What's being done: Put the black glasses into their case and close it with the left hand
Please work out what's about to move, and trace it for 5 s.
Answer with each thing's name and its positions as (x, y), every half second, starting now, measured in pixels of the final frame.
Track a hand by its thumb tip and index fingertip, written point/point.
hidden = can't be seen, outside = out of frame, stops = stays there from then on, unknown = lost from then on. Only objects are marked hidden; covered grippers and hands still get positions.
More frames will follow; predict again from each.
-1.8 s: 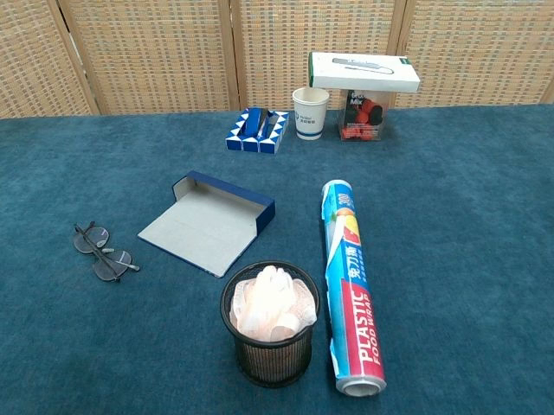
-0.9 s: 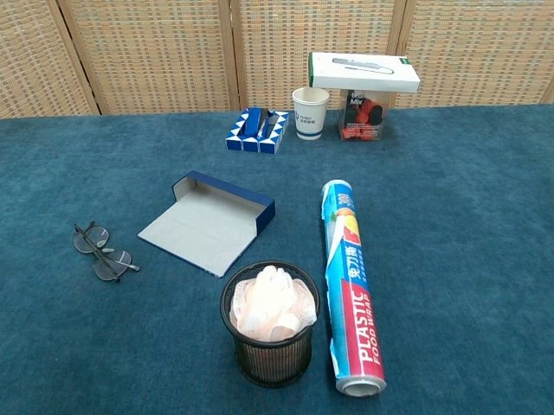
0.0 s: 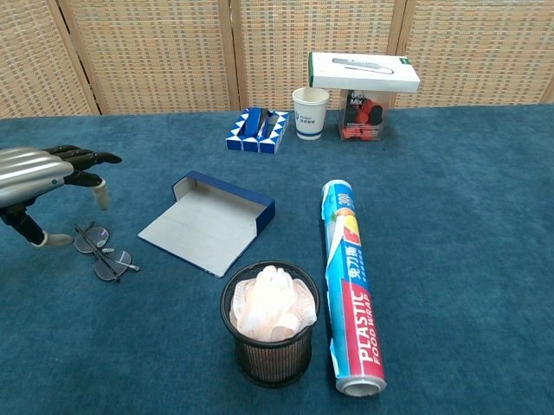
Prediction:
black glasses: (103, 252) (103, 252) (102, 251) (115, 240) (167, 217) (195, 212) (212, 210) (215, 216) stops
left robot hand: (72, 239)/(105, 208) (87, 250)/(102, 235) (95, 251)/(99, 245) (108, 235)/(113, 231) (160, 212)/(164, 206) (190, 206)/(194, 201) (205, 206)/(209, 201) (197, 210)/(220, 198) (190, 215)/(222, 178) (197, 213)/(235, 159) (204, 211)/(248, 144)

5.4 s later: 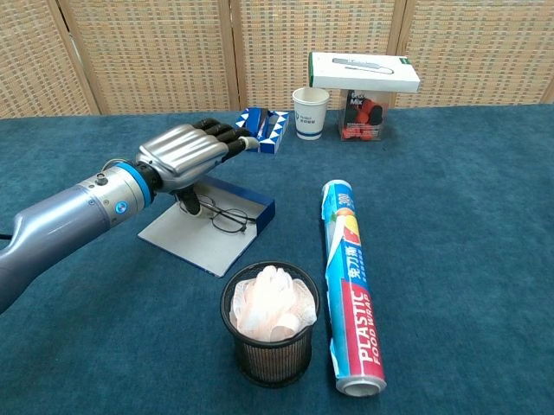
black glasses: (216, 214) (222, 207) (222, 207) (222, 207) (222, 207) (222, 207) (227, 203) (231, 200) (239, 194) stops
blue glasses case: (210, 221) (210, 221) (210, 221) (210, 221) (210, 221) (210, 221) (216, 217) (220, 213) (230, 202) (237, 196) (235, 198)
left robot hand: (213, 209)/(259, 144) (213, 202)/(266, 141) (197, 210)/(245, 140) (159, 246)/(180, 218) (161, 256)/(182, 230) (168, 253)/(185, 229) (173, 249)/(190, 232) (174, 236)/(191, 226) (186, 216)/(200, 209) (203, 202)/(215, 195) (206, 203)/(212, 195)

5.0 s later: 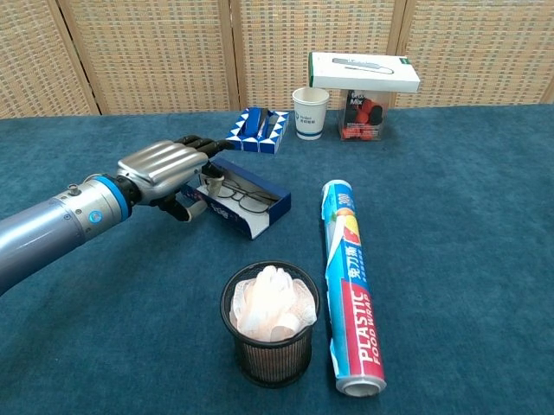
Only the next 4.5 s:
black glasses: (238, 194) (191, 213) (122, 239) (133, 246) hidden hidden hidden hidden hidden hidden
blue glasses case: (235, 198) (186, 212) (115, 237) (129, 241) (132, 240) (134, 239) (134, 239) (137, 237) (138, 235) (133, 239)
left robot hand: (206, 203)/(212, 195) (153, 205)/(160, 199) (78, 227)/(87, 222) (113, 222)/(126, 209) (122, 217)/(158, 177) (109, 226)/(167, 159) (100, 250)/(168, 174) (117, 261)/(168, 207) (116, 235)/(150, 187) (85, 197)/(136, 105)

